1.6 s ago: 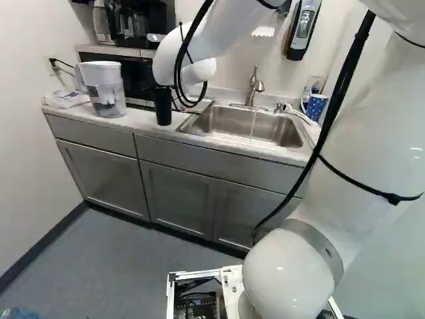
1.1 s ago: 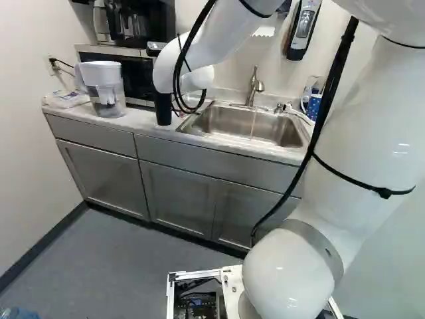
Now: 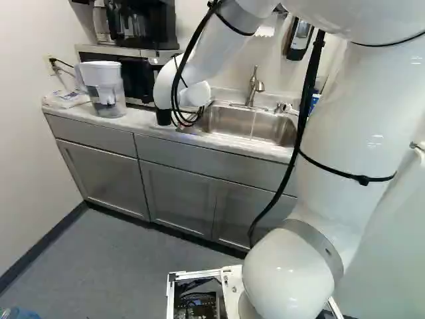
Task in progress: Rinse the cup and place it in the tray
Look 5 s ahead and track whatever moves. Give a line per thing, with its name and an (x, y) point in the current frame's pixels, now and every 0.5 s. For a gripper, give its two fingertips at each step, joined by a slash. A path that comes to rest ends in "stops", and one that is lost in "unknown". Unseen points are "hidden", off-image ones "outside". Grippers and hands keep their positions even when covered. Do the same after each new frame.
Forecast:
robot gripper: (151, 89)/(178, 91) (151, 94)/(178, 96) (151, 98)/(178, 100) (152, 101)/(179, 103) (153, 101)/(178, 103) (155, 101)/(173, 103) (156, 100)/(173, 102) (157, 99)/(174, 101) (160, 96)/(177, 98) (169, 90)/(186, 92) (178, 84)/(196, 86)

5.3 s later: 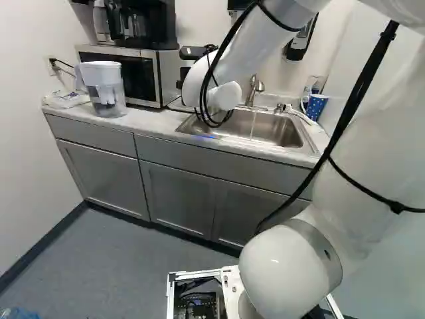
robot gripper: (184, 80)/(201, 82) (193, 81)/(210, 82) (204, 82)/(221, 84) (213, 85)/(231, 87) (221, 91)/(239, 93) (229, 98)/(247, 100) (237, 103)/(254, 105) (242, 104)/(260, 106) (248, 105)/(265, 107) stops

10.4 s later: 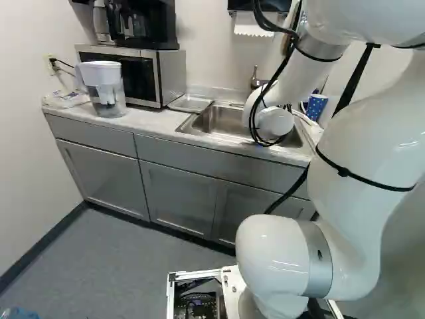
robot gripper: (249, 105)/(266, 107) (248, 105)/(266, 107) (245, 105)/(262, 107) (237, 105)/(254, 107) (229, 102)/(246, 104) (221, 98)/(239, 100) (214, 93)/(231, 95) (211, 88)/(228, 90) (210, 83)/(227, 85) (210, 79)/(226, 84) (212, 77)/(225, 86)

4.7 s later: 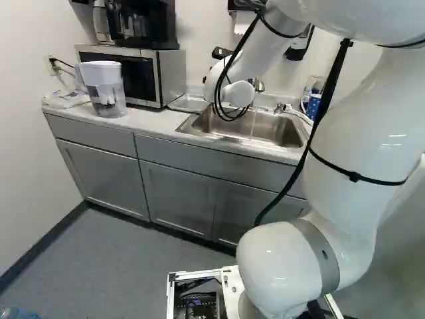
robot gripper: (211, 78)/(226, 84) (212, 76)/(225, 86) (214, 75)/(223, 88) (216, 73)/(222, 89) (218, 73)/(220, 90) (219, 73)/(218, 90) stops

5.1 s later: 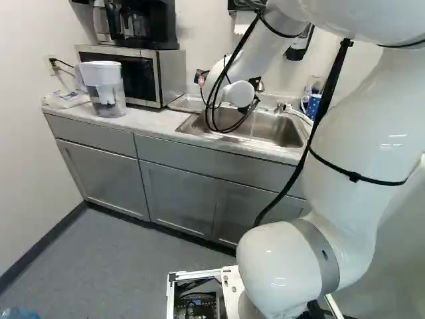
robot gripper: (222, 74)/(216, 90) (220, 74)/(217, 90) (217, 73)/(220, 90) (216, 74)/(221, 89) (214, 75)/(223, 88) (212, 76)/(224, 87) (211, 78)/(226, 85) (210, 80)/(227, 83) (207, 80)/(224, 81) (203, 78)/(220, 80) (199, 77)/(215, 78)

